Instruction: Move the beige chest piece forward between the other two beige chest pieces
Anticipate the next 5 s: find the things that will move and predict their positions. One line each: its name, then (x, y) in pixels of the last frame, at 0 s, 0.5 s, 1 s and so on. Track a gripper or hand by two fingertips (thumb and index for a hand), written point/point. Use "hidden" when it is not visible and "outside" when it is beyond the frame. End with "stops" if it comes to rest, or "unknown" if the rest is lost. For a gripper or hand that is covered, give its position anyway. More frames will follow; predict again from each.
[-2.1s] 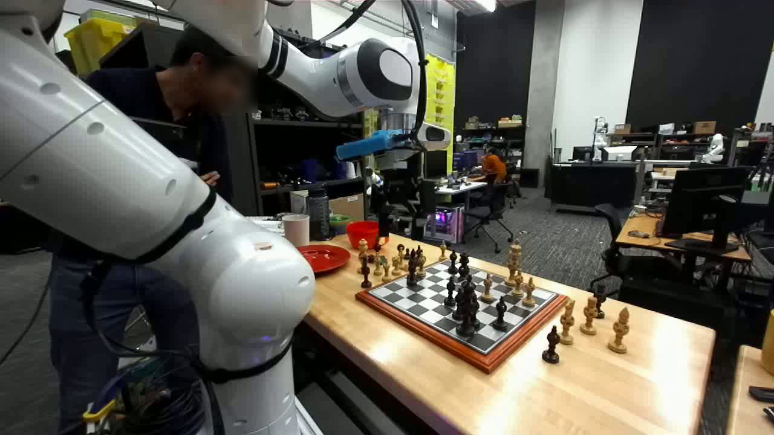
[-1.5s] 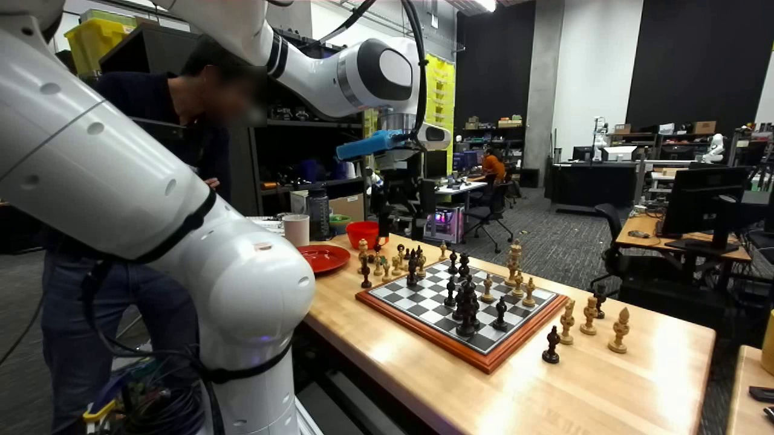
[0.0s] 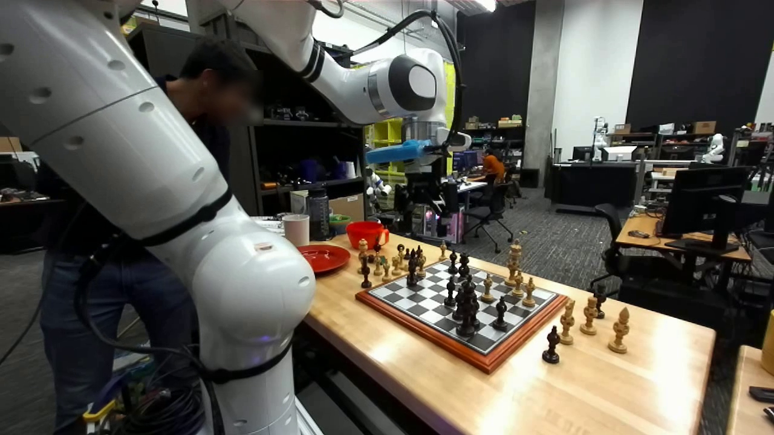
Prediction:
human hand: outside outside (141, 175)/(151, 181) (135, 176)/(145, 182) (112, 175)/(123, 180) (104, 168)/(112, 171) (57, 158)/(64, 160) (47, 154)/(54, 156) (53, 153)/(61, 156) (81, 153)/(89, 155) (98, 150)/(106, 152)
gripper: (441, 239)/(410, 235) (461, 236)/(430, 232) (482, 239)/(450, 235) (486, 240)/(454, 235) (503, 247)/(470, 241) (516, 257)/(482, 250) (526, 265)/(492, 257) (531, 271)/(497, 263) (531, 278)/(500, 270) (522, 279)/(511, 276) (525, 276)/(516, 273)

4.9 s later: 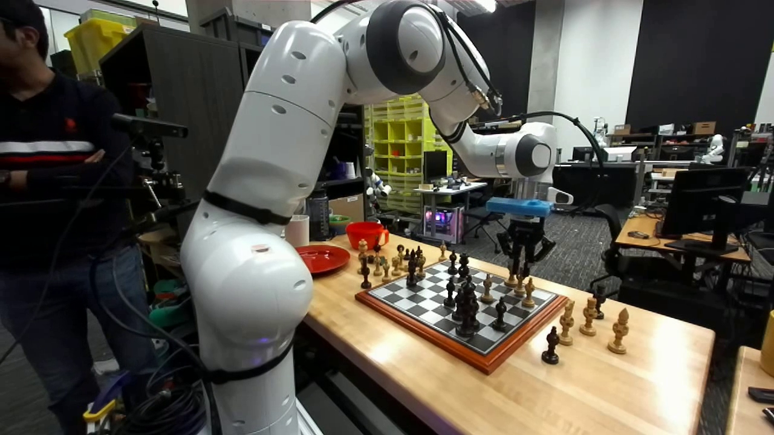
beige chess pawn: (519, 284) (523, 271) (513, 263) (504, 269) (498, 279) (496, 283) (501, 287) (506, 290) stops
human hand: (98, 150)/(105, 152) (101, 150)/(108, 153) (111, 155)/(118, 157) (116, 155)/(124, 157) (84, 155)/(91, 158) (54, 161)/(60, 163) stops
gripper: (524, 277)/(516, 274) (528, 267)/(519, 265) (518, 261)/(509, 259) (509, 267)/(500, 264) (503, 275)/(494, 272) (502, 279)/(493, 276) (506, 282)/(497, 279) (509, 285)/(500, 282) (513, 286)/(503, 283) (523, 286)/(496, 278) (527, 269)/(498, 261)

